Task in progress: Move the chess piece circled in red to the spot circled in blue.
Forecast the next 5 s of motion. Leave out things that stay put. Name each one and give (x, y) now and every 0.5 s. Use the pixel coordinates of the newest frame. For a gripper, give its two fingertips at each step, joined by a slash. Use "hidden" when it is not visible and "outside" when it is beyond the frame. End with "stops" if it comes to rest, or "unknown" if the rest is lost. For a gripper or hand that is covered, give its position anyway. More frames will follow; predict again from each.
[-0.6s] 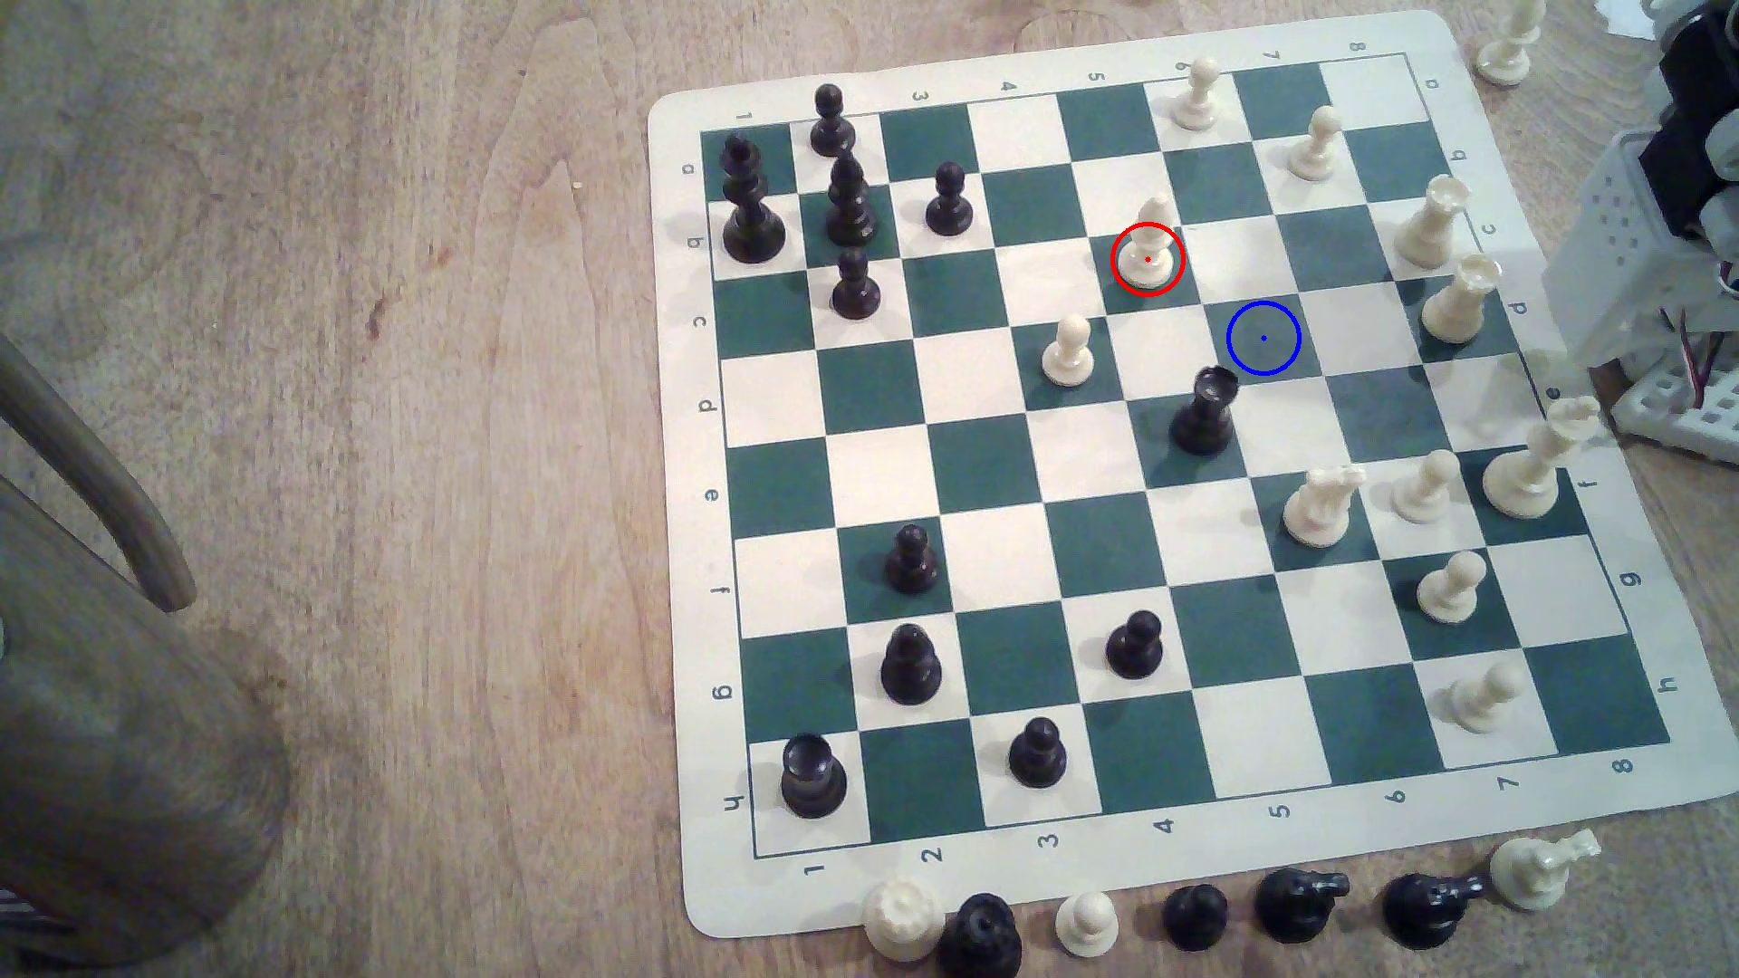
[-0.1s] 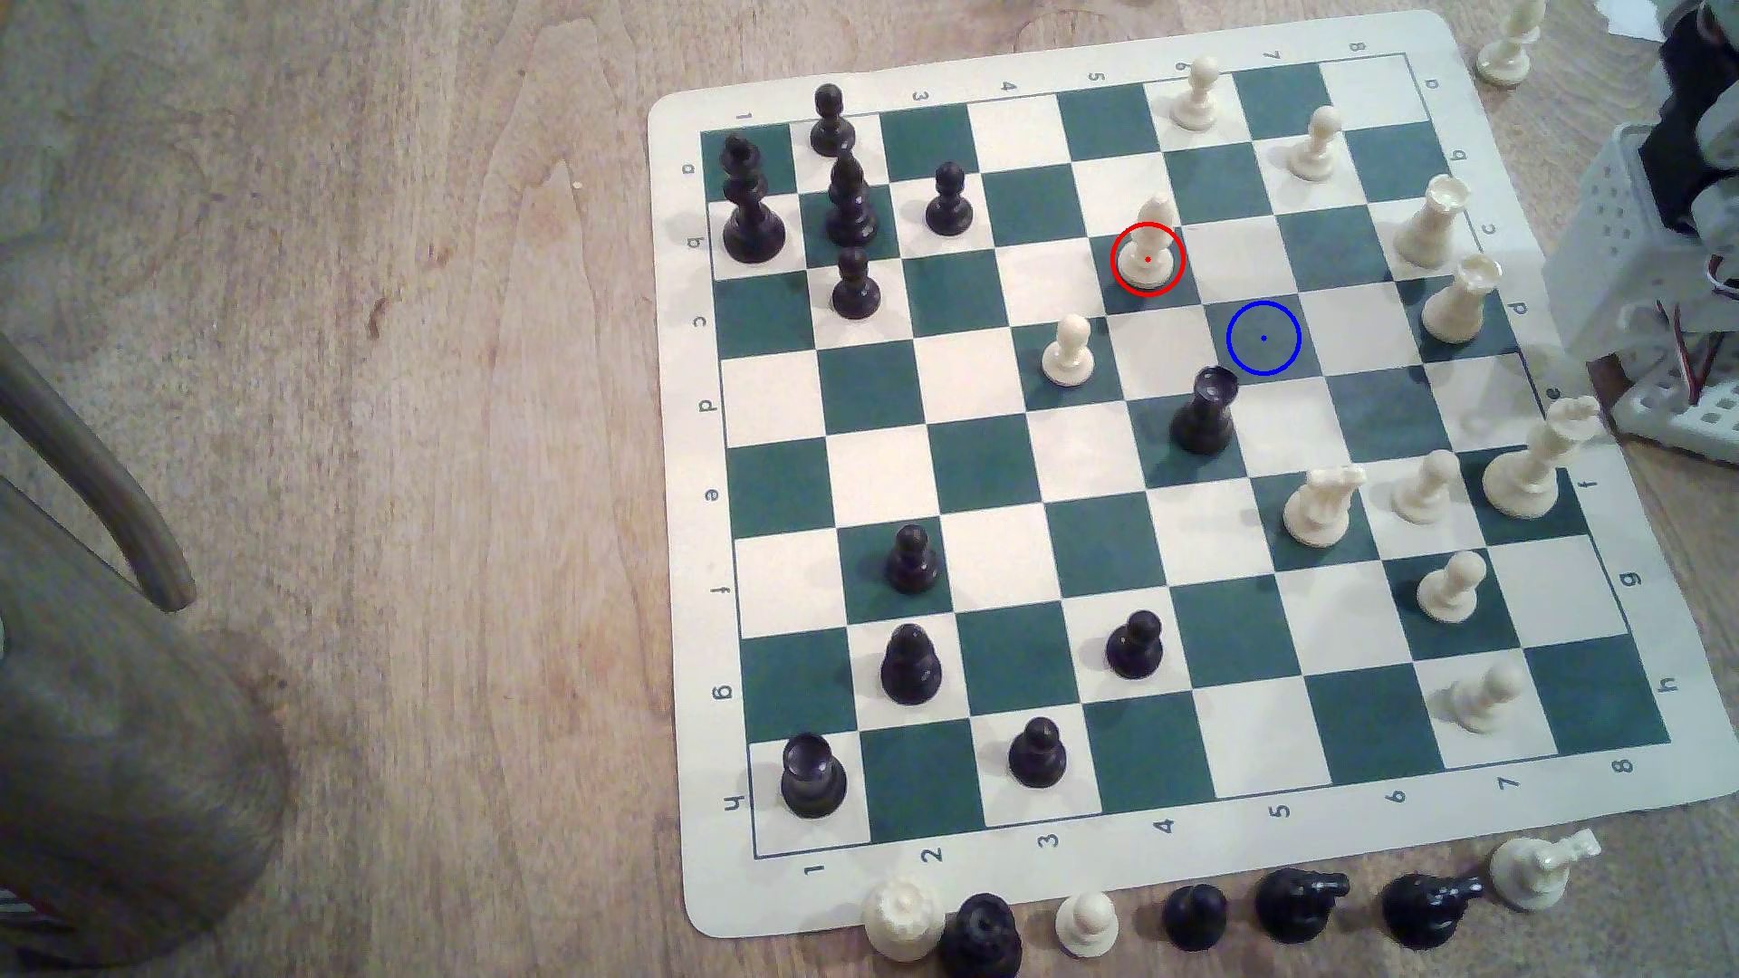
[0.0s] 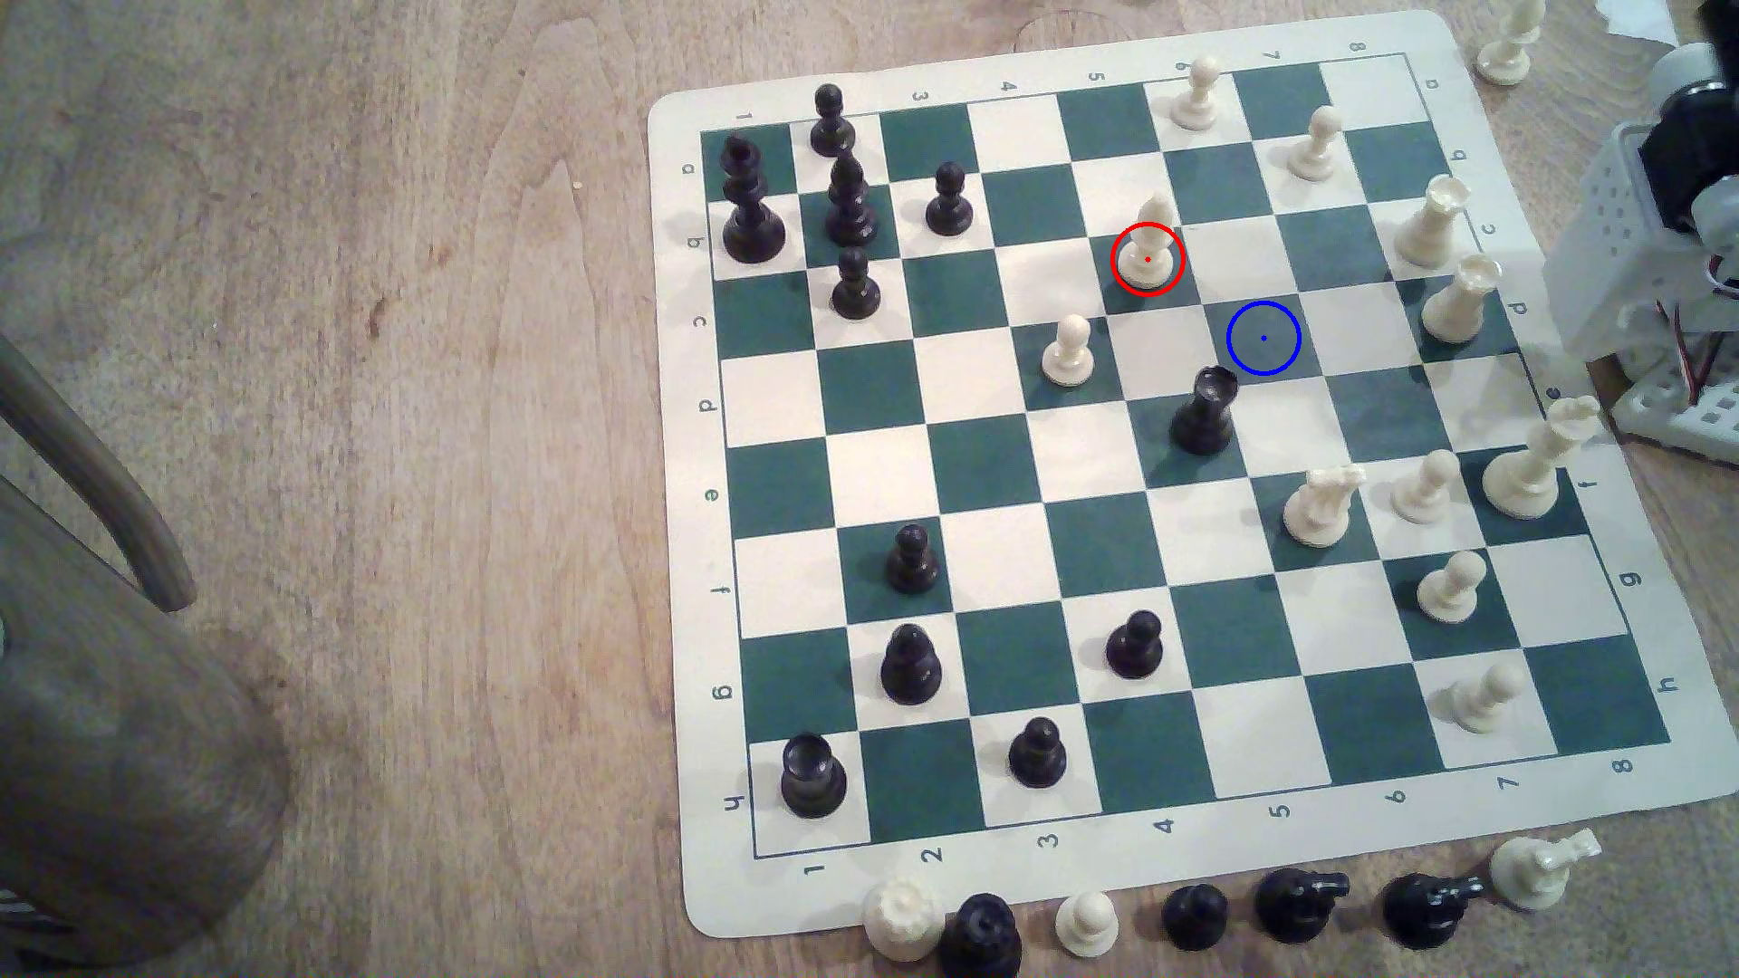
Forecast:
white chess bishop: (1149, 244) (1149, 244) (1149, 244) (1149, 244) (1149, 244) (1149, 244) (1149, 246) (1150, 252) (1152, 247) (1236, 239) (1270, 311)
gripper: outside outside outside (1172, 43)/(1176, 24) (1150, 172)/(1170, 117) (1158, 233)/(1173, 189) (1129, 259)/(1144, 214) (1133, 276)/(1145, 238) (1140, 268)/(1146, 250) (1238, 253)/(1242, 234) (1274, 332)/(1276, 312)

